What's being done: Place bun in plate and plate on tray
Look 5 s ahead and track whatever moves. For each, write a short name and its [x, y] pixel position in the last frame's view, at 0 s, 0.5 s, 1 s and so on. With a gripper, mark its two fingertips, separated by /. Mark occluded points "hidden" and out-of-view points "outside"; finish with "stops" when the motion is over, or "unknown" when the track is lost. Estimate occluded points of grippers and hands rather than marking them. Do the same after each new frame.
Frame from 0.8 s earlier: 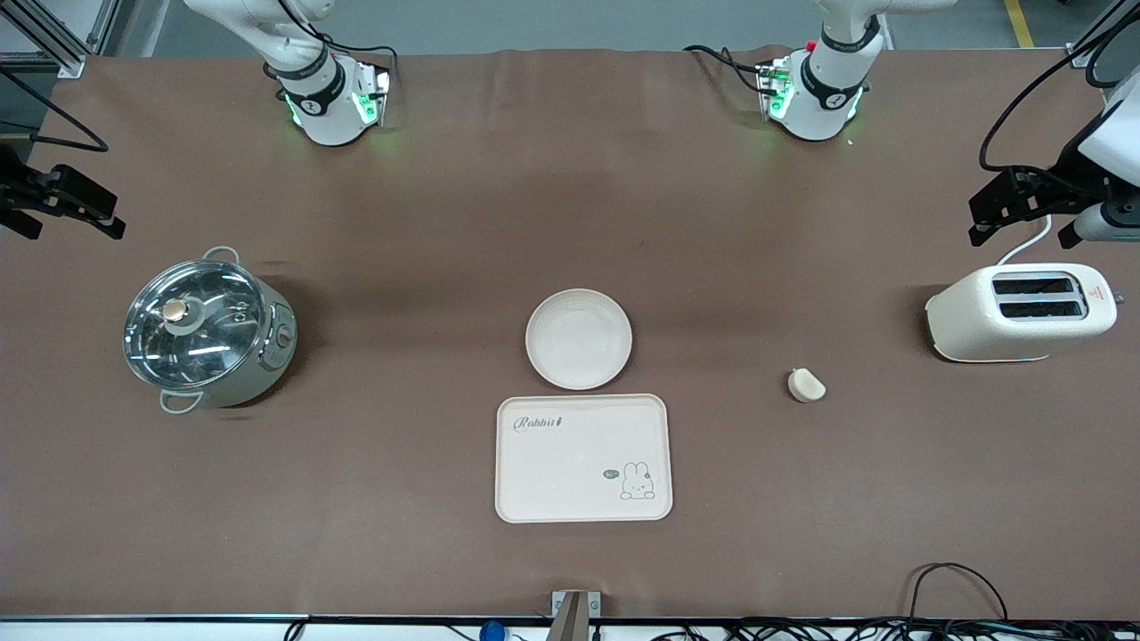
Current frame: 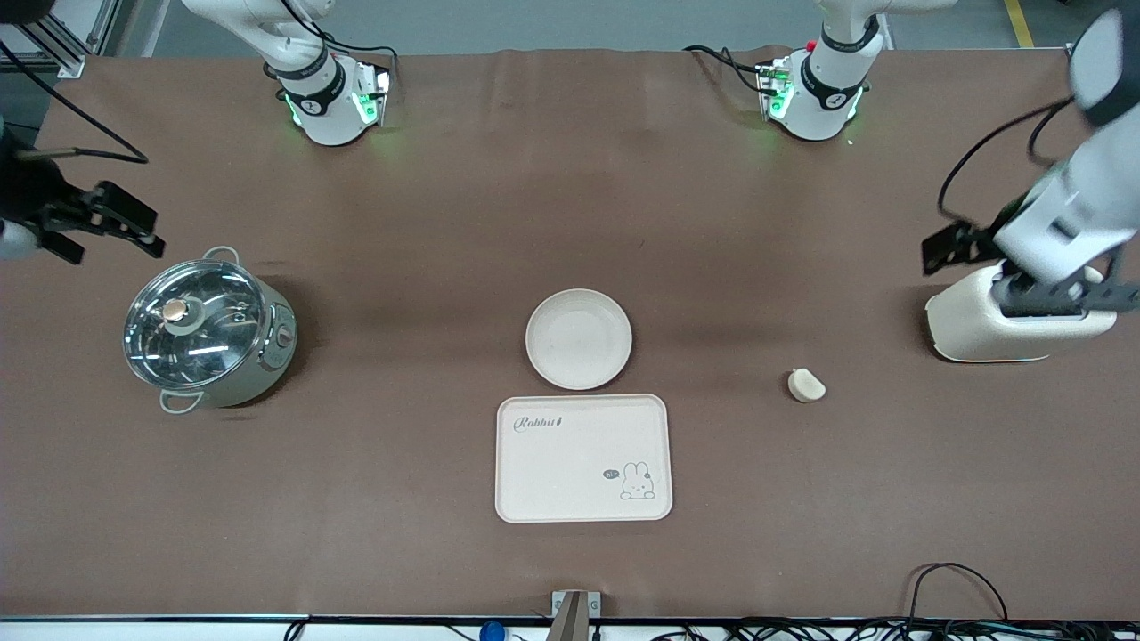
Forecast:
small white bun: [807, 385] [807, 385] [807, 385] [793, 389] [709, 365] [647, 354] [613, 357] [600, 366] [603, 411] [608, 473] [607, 493]
round cream plate: [579, 338] [579, 338] [579, 338] [579, 338] [579, 338] [578, 338] [577, 338] [579, 345] [580, 387] [585, 446] [583, 468]
left gripper: [164, 244]/[157, 256] [264, 299]/[260, 311] [364, 342]/[361, 354] [454, 347]/[454, 361] [528, 334]/[527, 351] [548, 330]/[546, 348] [547, 331]/[544, 350] [546, 338]/[541, 360] [539, 376]/[535, 400] [540, 432]/[538, 456] [533, 456]/[534, 479]
right gripper: [926, 272]/[924, 256] [828, 357]/[828, 341] [792, 391]/[792, 374] [779, 396]/[779, 378] [693, 368]/[691, 352] [631, 355]/[630, 339] [598, 356]/[597, 341] [611, 365]/[612, 351] [743, 377]/[743, 361] [895, 324]/[891, 303] [939, 271]/[936, 252]

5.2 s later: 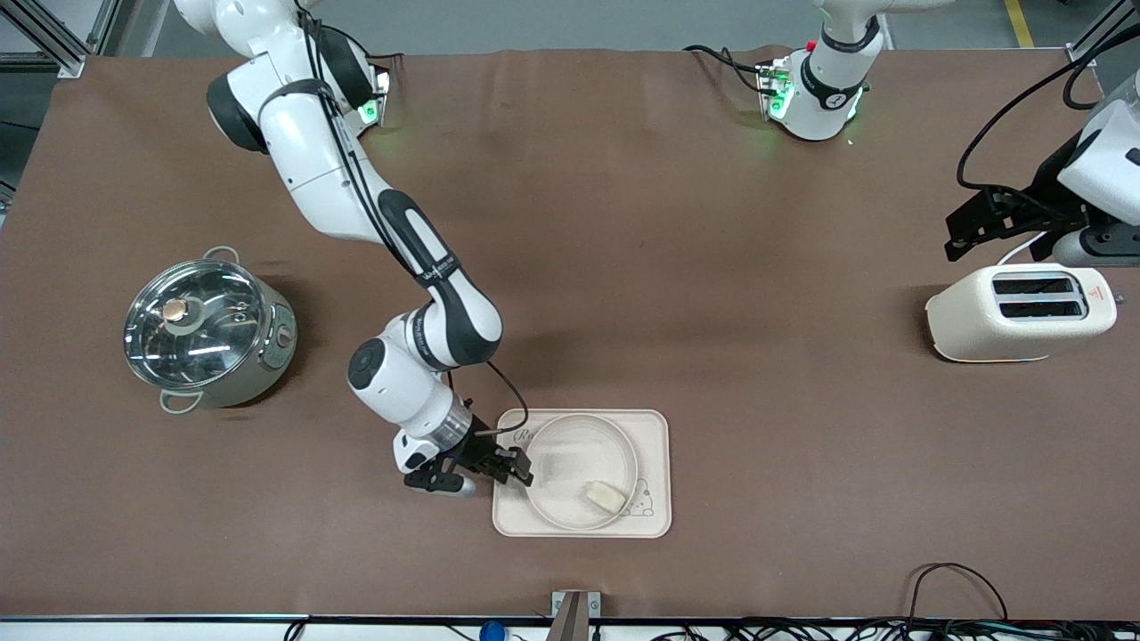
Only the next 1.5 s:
left gripper: [527, 461]/[531, 484] [463, 420]/[467, 439] [272, 315]/[277, 335] [150, 233]/[155, 250]

